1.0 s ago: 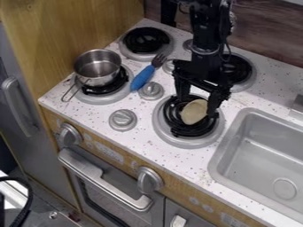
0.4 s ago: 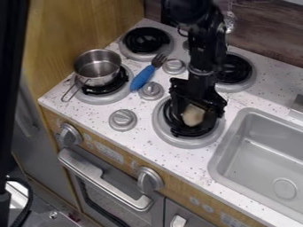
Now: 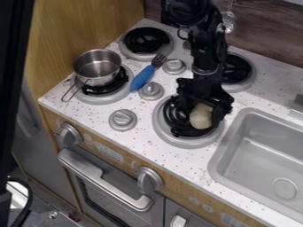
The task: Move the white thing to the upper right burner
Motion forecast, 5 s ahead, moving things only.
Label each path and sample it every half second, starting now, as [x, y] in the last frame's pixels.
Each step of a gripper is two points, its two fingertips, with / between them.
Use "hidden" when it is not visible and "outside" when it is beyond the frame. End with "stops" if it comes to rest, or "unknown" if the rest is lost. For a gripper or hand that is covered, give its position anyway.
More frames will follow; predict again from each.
beige toy potato: [202, 116] [197, 112] [193, 109] [189, 105] [186, 103] [186, 103] [186, 103] [190, 104] [192, 99] [205, 89] [223, 85]
black robot gripper: [185, 116]/[214, 127] [186, 112]/[211, 123] [188, 109]/[207, 119] [189, 106]/[207, 115] [187, 97]/[214, 109] [182, 89]/[213, 98] [178, 101]/[212, 103] [175, 112]/[204, 112] [178, 105]/[207, 105] [192, 92]/[220, 96] [209, 86]/[235, 94]

